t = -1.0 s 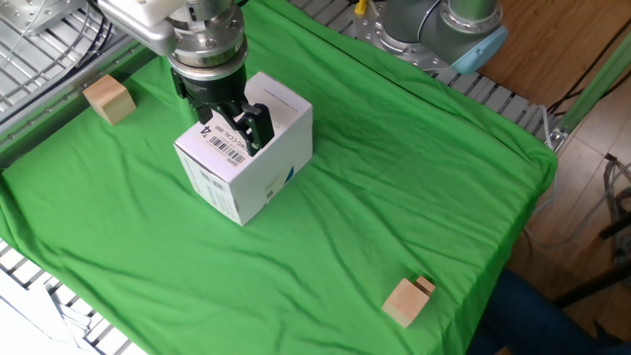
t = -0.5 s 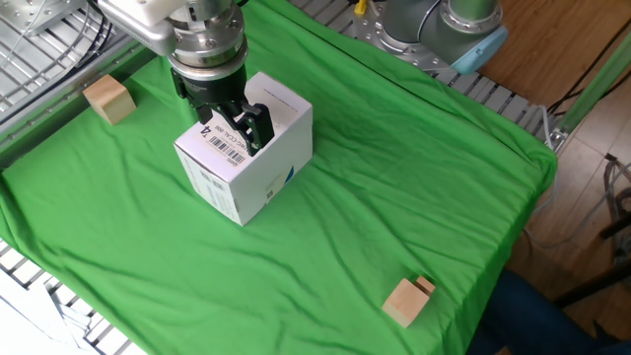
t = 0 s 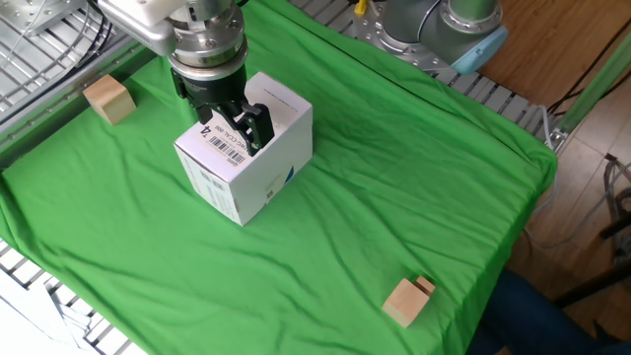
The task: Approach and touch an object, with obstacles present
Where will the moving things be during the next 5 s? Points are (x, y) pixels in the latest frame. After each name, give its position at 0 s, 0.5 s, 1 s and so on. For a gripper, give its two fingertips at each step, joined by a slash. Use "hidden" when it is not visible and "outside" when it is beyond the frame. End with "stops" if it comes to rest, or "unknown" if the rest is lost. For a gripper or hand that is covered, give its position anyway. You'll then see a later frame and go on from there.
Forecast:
gripper: (251, 144)/(207, 115) (237, 130)/(236, 130) (249, 120)/(248, 119) (242, 116)/(241, 115) (219, 97)/(218, 96) (195, 74)/(193, 73) (188, 69)/(187, 69) (190, 71)/(189, 71) (201, 75)/(199, 74) (196, 73)/(194, 72) (191, 77)/(190, 76)

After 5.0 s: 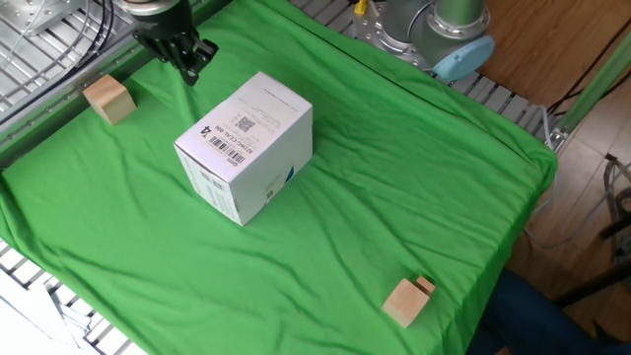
gripper: (191, 77)/(190, 76) (175, 77)/(174, 76) (139, 79)/(138, 79) (132, 81)/(131, 81) (140, 79)/(139, 79) (141, 78)/(140, 78) (138, 79)/(137, 79) (126, 83)/(124, 83) (120, 84)/(119, 84) (127, 73)/(126, 72) (131, 68)/(130, 67)

